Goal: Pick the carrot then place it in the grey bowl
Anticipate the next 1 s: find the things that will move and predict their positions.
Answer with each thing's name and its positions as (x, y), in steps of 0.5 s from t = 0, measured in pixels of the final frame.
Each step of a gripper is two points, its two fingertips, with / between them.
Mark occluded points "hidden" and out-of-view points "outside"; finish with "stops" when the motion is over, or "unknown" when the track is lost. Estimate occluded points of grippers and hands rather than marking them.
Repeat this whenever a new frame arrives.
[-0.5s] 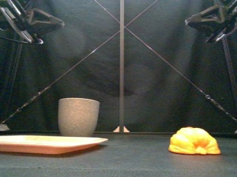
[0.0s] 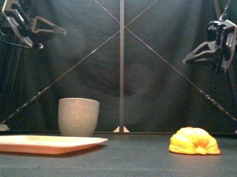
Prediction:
right gripper: (183, 61)/(184, 62) (192, 92)/(194, 93) (187, 100)/(201, 118)

